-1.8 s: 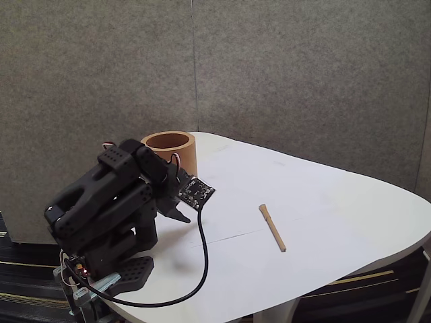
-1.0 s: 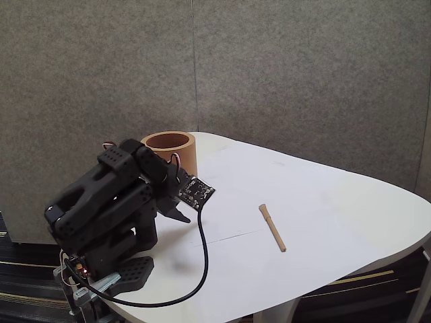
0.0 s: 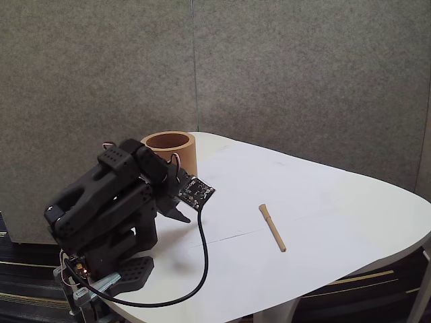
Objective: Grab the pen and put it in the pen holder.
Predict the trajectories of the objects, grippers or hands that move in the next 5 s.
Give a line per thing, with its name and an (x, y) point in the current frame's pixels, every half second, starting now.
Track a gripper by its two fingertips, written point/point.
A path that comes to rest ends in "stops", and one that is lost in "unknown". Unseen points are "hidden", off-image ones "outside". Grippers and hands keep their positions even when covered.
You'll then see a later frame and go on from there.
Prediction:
gripper: (185, 226)/(205, 229) (185, 226)/(205, 229) (185, 226)/(205, 229) (185, 226)/(205, 229) (185, 226)/(205, 229) (185, 226)/(205, 229) (188, 219)/(207, 222) (198, 173)/(218, 173) (241, 190)/(259, 196) (253, 221)/(270, 230) (257, 231)/(273, 241)

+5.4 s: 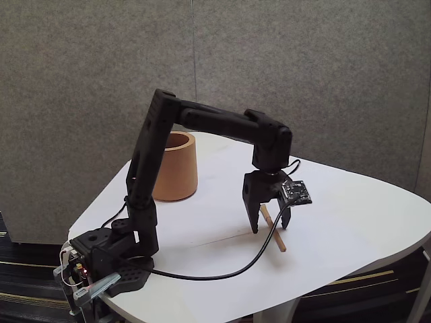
tan pen: (273, 227) (273, 227) (271, 228) (260, 229) (246, 215) (227, 164) (209, 112) (191, 86) (174, 96) (163, 107) (171, 119)
gripper: (252, 235)/(268, 247) (250, 241)/(266, 252) (248, 242)/(258, 250) (249, 242)/(249, 242) (255, 216)/(255, 217) (242, 94)/(242, 93) (198, 63)/(198, 63) (191, 95)/(191, 95) (161, 103)/(161, 103) (165, 99)/(165, 99) (176, 110)/(176, 110)

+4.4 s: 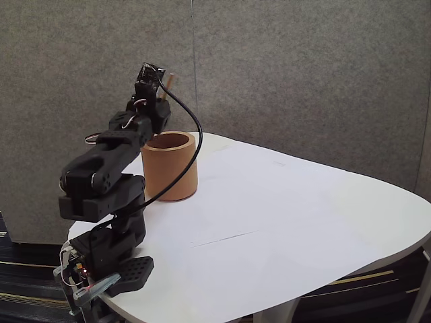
tan pen: (161, 105) (169, 116) (175, 125) (170, 146) (172, 150) stops
gripper: (162, 99)/(162, 99) (168, 107)/(168, 106) (176, 119)/(176, 119) (175, 119)/(179, 102) (173, 113)/(179, 90) (164, 32)/(167, 10) (210, 89)/(230, 75) (213, 182)/(236, 181) (191, 221)/(214, 225) stops

